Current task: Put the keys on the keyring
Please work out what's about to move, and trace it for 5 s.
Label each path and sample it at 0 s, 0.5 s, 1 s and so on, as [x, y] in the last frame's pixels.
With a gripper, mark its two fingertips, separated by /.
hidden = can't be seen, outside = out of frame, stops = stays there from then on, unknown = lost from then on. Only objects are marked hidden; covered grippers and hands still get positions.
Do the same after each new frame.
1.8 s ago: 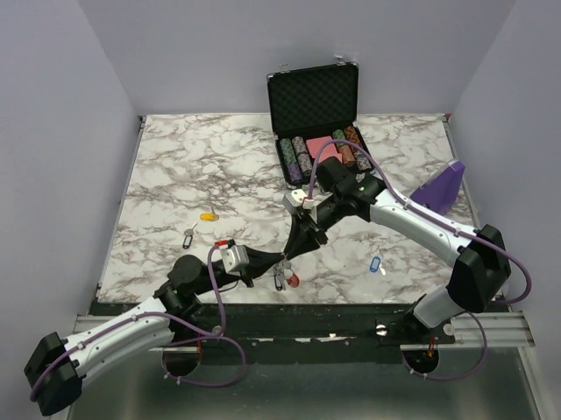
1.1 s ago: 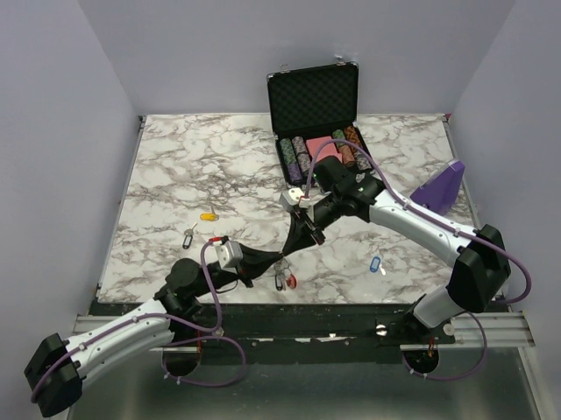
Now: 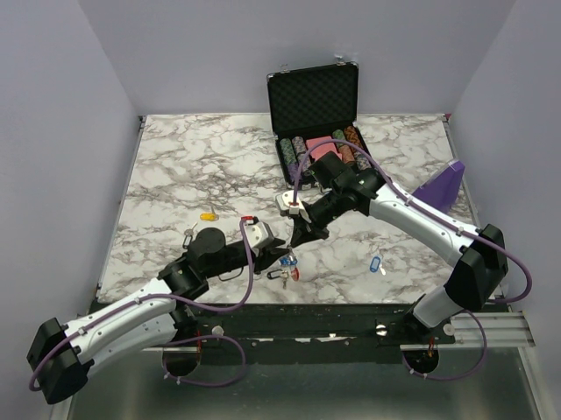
robot's left gripper: [287, 243]/[290, 250] [291, 246]/[291, 247] [291, 247]/[291, 247] [281, 251]/[281, 251] [279, 248]/[279, 248] [277, 246]/[277, 246] [277, 245]/[277, 245] [273, 240]/[278, 249] [276, 242]/[280, 250] stops
robot's right gripper: [291, 245]/[291, 245] [291, 246]/[291, 246] [291, 246]/[291, 246] [289, 253]/[284, 241] [285, 255]/[281, 247] [283, 254]/[280, 247] stops

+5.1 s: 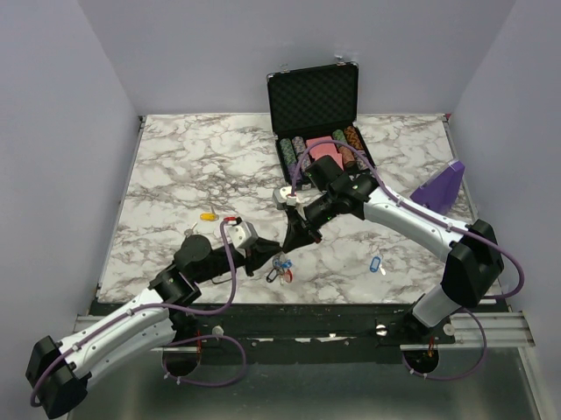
keyring with bunch of keys: [281, 267] [281, 266] [276, 267] [279, 282] [277, 274] [274, 263] [275, 258] [279, 257] [280, 255] [278, 255] [270, 256]
robot's left gripper: [280, 244]/[281, 246] [281, 245]/[281, 245] [273, 248]/[273, 248] [277, 262]/[277, 262] [276, 258]/[276, 258] [271, 240]/[271, 240] [277, 234]/[277, 234] [279, 232]/[279, 232] [280, 233]/[280, 233] [276, 233]/[276, 233] [265, 232]/[265, 232]
robot's right gripper: [283, 250]/[283, 250] [284, 252]/[282, 246] [296, 245]/[289, 229] [302, 255]/[292, 238] [305, 257]/[293, 240] [314, 238]/[306, 220] [295, 244]/[287, 230] [287, 240]/[282, 229] [281, 238]/[279, 235] [287, 239]/[282, 229] [350, 222]/[353, 207]

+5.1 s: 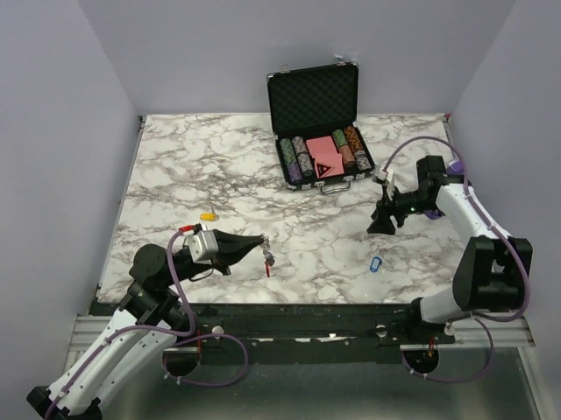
keyring with bunch of keys: [267, 256] [269, 266] stops
key with blue tag: [377, 264] [377, 264] [377, 264] [377, 264] [377, 264] [377, 264] [377, 264] [377, 264] [377, 264] [377, 263] [372, 239]
robot's left gripper: [264, 238]/[264, 238] [265, 249]/[265, 249] stops
robot's right gripper: [367, 230]/[372, 217] [381, 255]/[380, 241] [383, 260]/[381, 247] [383, 262]/[381, 253] [383, 262]/[381, 255] [383, 262]/[381, 256] [382, 261]/[381, 257] [383, 261]/[382, 257] [383, 260]/[382, 257] [383, 258]/[383, 258] [383, 225]/[383, 225]

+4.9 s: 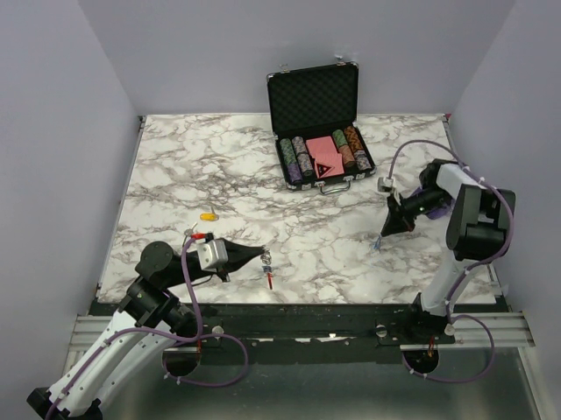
keyring with bunch of keys: [267, 267] [277, 246] [277, 238] [283, 245] [281, 244] [286, 242] [286, 243] [285, 245] stops
key with blue tag: [378, 242] [337, 215] [299, 203] [302, 216] [297, 227] [293, 229] [291, 230] [289, 230] stops
robot's left gripper: [265, 250]/[265, 250] [272, 232]/[272, 232] [277, 215]/[277, 215] [285, 227]/[285, 227] [283, 226]/[283, 226] [283, 219]/[283, 219] [280, 224]/[280, 224] stops
robot's right gripper: [383, 235]/[383, 235] [343, 199]/[343, 199] [303, 198]/[303, 198] [305, 208]/[305, 208] [299, 222]/[299, 222] [295, 224]/[295, 224] [293, 225]/[293, 225] [289, 226]/[289, 226] stops

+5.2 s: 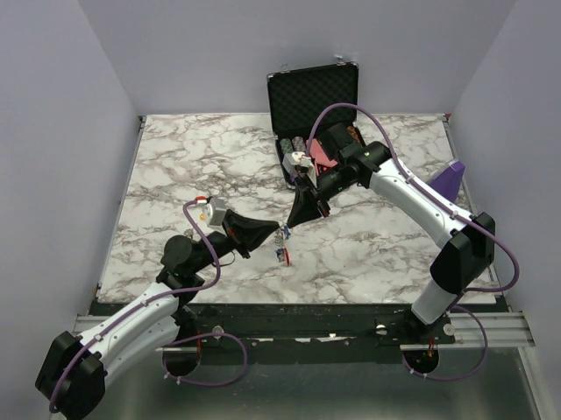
key with blue tag: [287, 232] [286, 232] [285, 231] [285, 230] [285, 231] [285, 231] [284, 230] [282, 228] [280, 230] [276, 236] [273, 239]
robot's right gripper: [287, 225]/[287, 225] [287, 225]/[287, 225] [286, 224]/[286, 224] [286, 224]/[286, 224] [286, 224]/[286, 224] [286, 224]/[286, 224] [285, 224]/[285, 224] [284, 223]/[284, 223] [281, 225]/[281, 225] [279, 229]/[279, 229] [276, 230]/[276, 230]

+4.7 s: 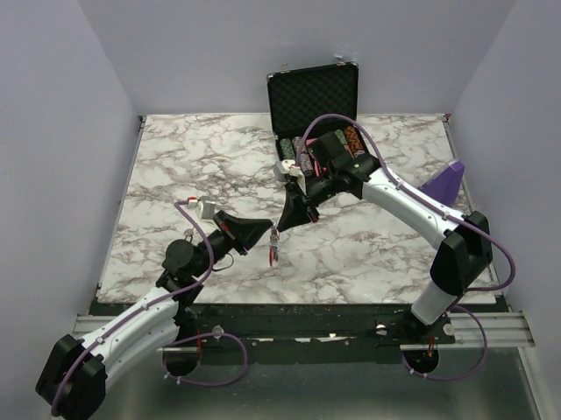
keyring with bunch of keys: [273, 245] [271, 243] [273, 245] [276, 248] [278, 250] [278, 251] stops
key with blue tag: [275, 238] [272, 240] [270, 244] [276, 247] [277, 248] [277, 249] [277, 250] stops
robot's left gripper: [270, 219]/[270, 219] [270, 217]/[270, 217] [268, 219]/[268, 219] [278, 227]/[278, 227] [278, 227]/[278, 227] [278, 227]/[278, 227] [277, 227]/[277, 227] [278, 230]/[278, 230] [281, 231]/[281, 231] [282, 234]/[282, 235] [281, 236]/[281, 237]
robot's right gripper: [278, 230]/[278, 230] [277, 231]/[276, 230] [286, 232]/[283, 228] [289, 229]/[286, 224] [284, 230]/[281, 227] [282, 230]/[280, 228] [280, 229]/[280, 229] [280, 231]/[280, 231] [282, 232]/[282, 232] stops

